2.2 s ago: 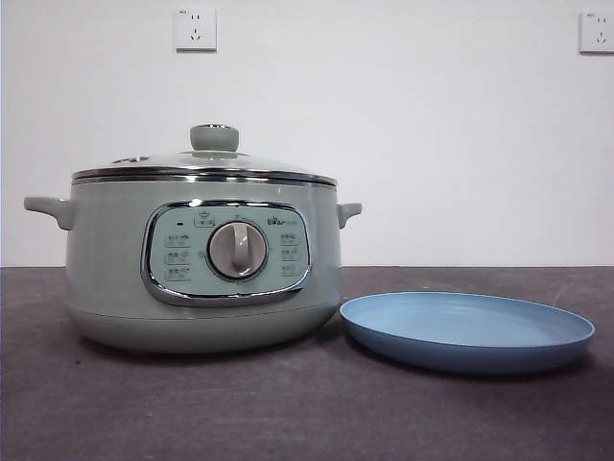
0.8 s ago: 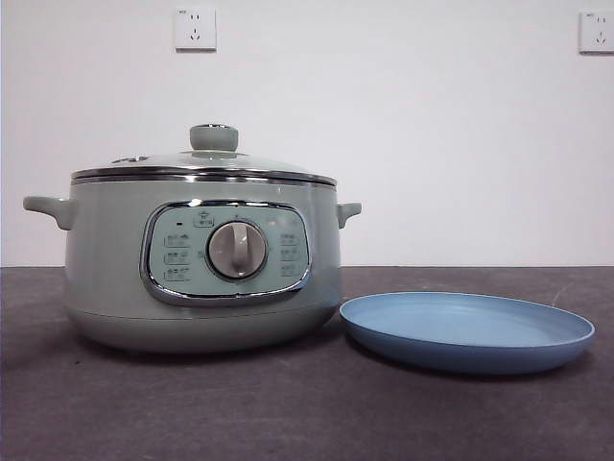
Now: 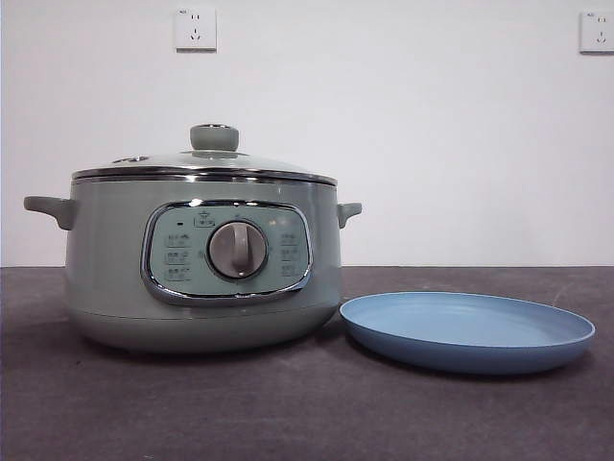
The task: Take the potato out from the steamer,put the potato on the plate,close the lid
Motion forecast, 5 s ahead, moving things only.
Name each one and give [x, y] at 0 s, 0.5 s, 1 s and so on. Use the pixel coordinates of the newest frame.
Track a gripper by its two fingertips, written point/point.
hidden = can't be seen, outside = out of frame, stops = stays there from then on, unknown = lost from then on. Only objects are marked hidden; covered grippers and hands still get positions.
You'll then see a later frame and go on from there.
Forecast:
glass lid with green knob: [204, 162] [204, 162] [204, 162] [204, 162] [204, 162] [204, 162] [204, 162] [203, 158] [195, 62] hidden hidden
left gripper: outside outside outside [139, 5]/[192, 0] [161, 59]/[214, 49] [189, 131]/[241, 116] [192, 149]/[240, 144] [190, 146]/[238, 143] [187, 97]/[235, 100] outside outside

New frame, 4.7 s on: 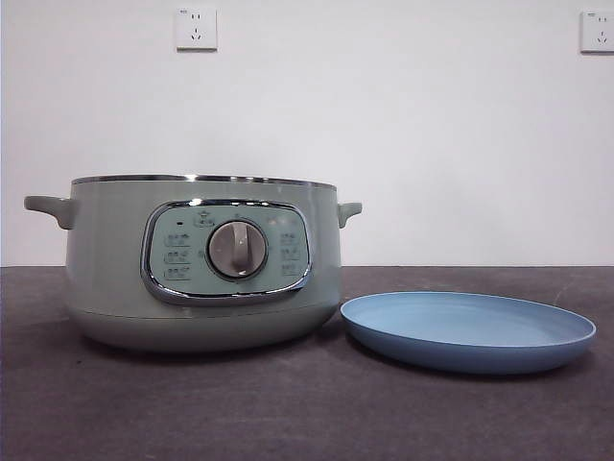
orange-brown potato: hidden hidden hidden hidden hidden [413, 0] [477, 6] [476, 186] [481, 294] [489, 311] [491, 312]
right gripper: outside [136, 2]/[221, 61] [146, 102]/[231, 135] [162, 219]/[250, 231] [186, 198]/[242, 204] outside [458, 0]/[503, 0] [445, 174]/[497, 172] [446, 280]/[504, 278] [440, 282]/[524, 288] [440, 138]/[531, 159]

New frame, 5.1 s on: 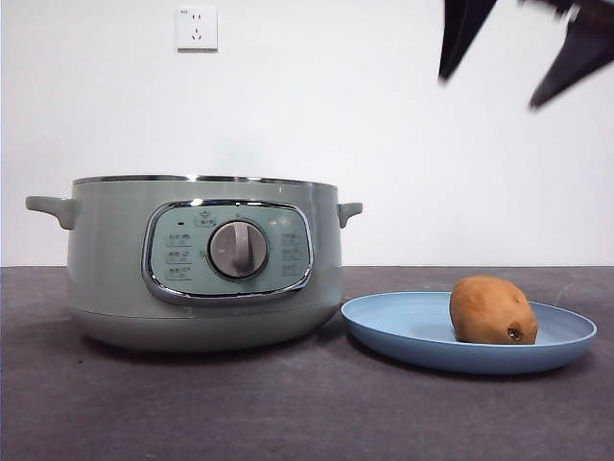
glass lid with green knob: hidden [209, 2] [218, 95] [210, 145] [204, 162] stops
left gripper: outside outside [205, 66]/[253, 68] [200, 125]/[247, 122] [194, 151]/[242, 147] [191, 151]/[244, 147] outside outside outside outside outside
right gripper: [442, 82]/[531, 108] [508, 0]/[587, 8] outside outside outside outside outside outside outside outside outside

